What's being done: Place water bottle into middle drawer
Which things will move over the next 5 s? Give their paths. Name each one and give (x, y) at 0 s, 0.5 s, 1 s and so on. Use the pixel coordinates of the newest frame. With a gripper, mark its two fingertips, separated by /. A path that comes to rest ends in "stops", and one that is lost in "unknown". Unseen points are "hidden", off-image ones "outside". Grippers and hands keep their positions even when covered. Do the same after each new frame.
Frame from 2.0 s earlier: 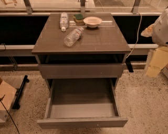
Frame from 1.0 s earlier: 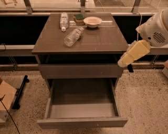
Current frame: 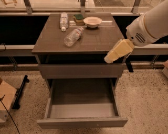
robot gripper with yellow fingers: (107, 61)/(108, 58) (97, 59)/(99, 56) (88, 58)/(90, 55) (80, 55)/(82, 52) (72, 52)/(75, 50) (65, 49)/(68, 47) (62, 47)/(65, 45) (59, 46)/(62, 43) (59, 44)/(61, 41) (59, 44)/(63, 40) (60, 43)/(64, 40)

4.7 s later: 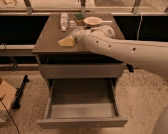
clear water bottle with red and blue label: (73, 37) (73, 37) (73, 37) (72, 35) (69, 32) (70, 30) (71, 30) (70, 30) (69, 31) (68, 32) (68, 32)
robot gripper with yellow fingers: (59, 44)/(63, 40) (59, 43)/(64, 40) (57, 42)/(63, 38) (57, 40)/(65, 36) (61, 38)/(72, 35) (64, 37)/(74, 35) (66, 36)/(76, 35) (64, 37)/(73, 34) (60, 38)/(69, 34) (57, 38)/(65, 33) (58, 36)/(66, 33)

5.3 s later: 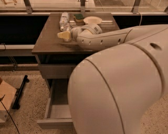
clear water bottle with red and blue label: (67, 32) (68, 31) (69, 31) (70, 30) (70, 30) (75, 30) (80, 29) (78, 28) (77, 29) (75, 37) (72, 46)
robot gripper with yellow fingers: (58, 35)/(66, 32) (61, 36)/(72, 33) (64, 35)/(74, 33) (65, 34)/(74, 32) (66, 35)/(74, 32) (72, 36)/(80, 32) (80, 36)/(86, 33) (78, 36)/(84, 32) (78, 37)/(83, 33) (78, 46)/(82, 41) (78, 55)/(82, 48)

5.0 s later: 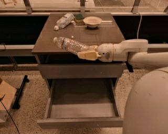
clear water bottle with red and blue label: (72, 46) (73, 61) (76, 72) (82, 82) (87, 85) (88, 86) (87, 90) (86, 94) (85, 96) (82, 97) (78, 98)
robot gripper with yellow fingers: (78, 55)/(82, 48) (79, 69)/(82, 62) (81, 81)/(85, 74) (84, 90)/(89, 85) (87, 93)/(92, 88) (88, 94)/(93, 90) (87, 98)/(91, 94) (86, 101)/(91, 97) (86, 102)/(90, 99) (84, 103)/(87, 100) (81, 104)/(84, 100)

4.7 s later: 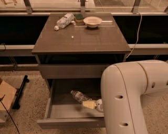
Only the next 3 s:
clear water bottle with red and blue label: (81, 98) (77, 97) (76, 97) (75, 99) (74, 100) (75, 104) (74, 110)
robot gripper with yellow fingers: (83, 103)/(86, 100) (80, 104)/(83, 100) (79, 103)/(82, 100) (78, 105)/(81, 101) (77, 106)/(80, 103) (77, 107)/(80, 103) (76, 107)/(79, 104)

